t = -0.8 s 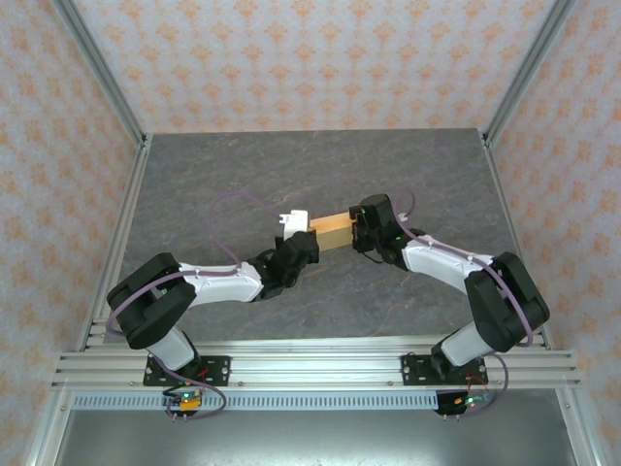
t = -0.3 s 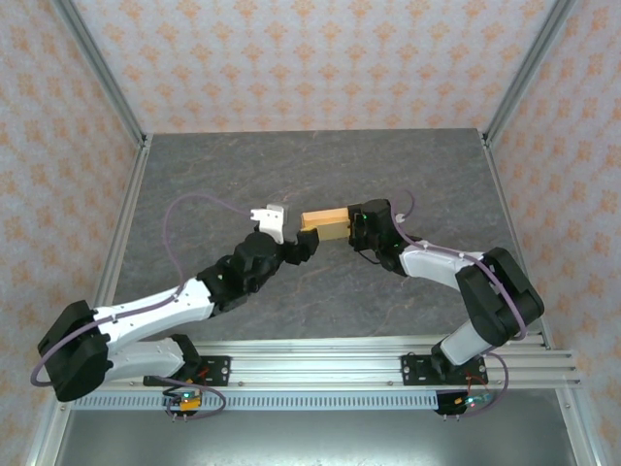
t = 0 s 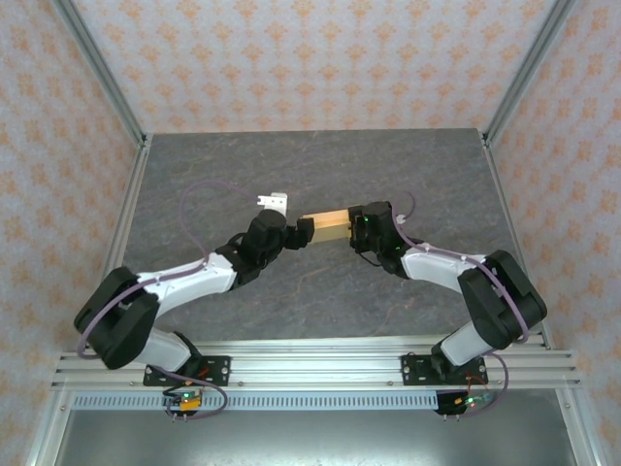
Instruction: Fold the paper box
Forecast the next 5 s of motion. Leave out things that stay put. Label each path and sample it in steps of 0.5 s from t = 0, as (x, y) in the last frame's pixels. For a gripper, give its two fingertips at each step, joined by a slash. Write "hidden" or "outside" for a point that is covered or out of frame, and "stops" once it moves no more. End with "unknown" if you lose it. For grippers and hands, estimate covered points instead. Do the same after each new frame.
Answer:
robot's left gripper: (281, 217)/(308, 219) (284, 219)/(307, 220) (287, 216)/(306, 217) (287, 215)/(306, 215) (288, 214)/(307, 215) (287, 215)/(306, 215) (294, 226)/(312, 231) (272, 231)/(299, 236) (297, 222)/(323, 225) (300, 237)/(322, 236) (249, 215)/(284, 213)
robot's right gripper: (351, 213)/(351, 228) (350, 214)/(351, 228) (352, 208)/(356, 229) (352, 214)/(358, 233) (357, 200)/(365, 223) (364, 212)/(374, 234) (380, 209)/(388, 235) (370, 221)/(387, 245) (355, 228)/(375, 240) (340, 223)/(355, 233) (364, 198)/(392, 208)

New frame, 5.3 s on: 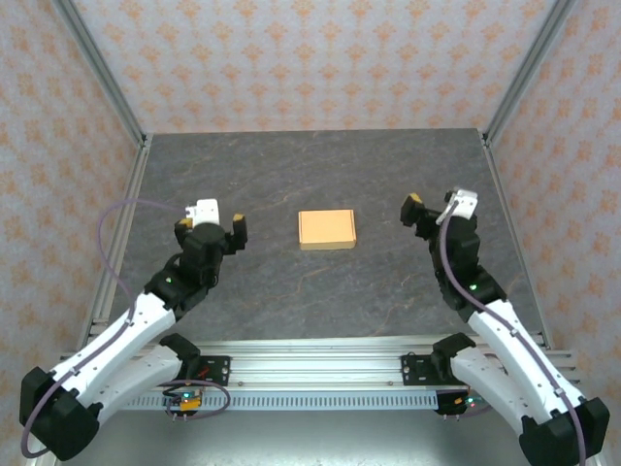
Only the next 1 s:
robot's left gripper: (196, 219)/(236, 217) (177, 230)/(213, 227) (188, 222)/(222, 220)
robot's right gripper: (414, 197)/(451, 206) (425, 228)/(459, 236) (416, 217)/(449, 223)

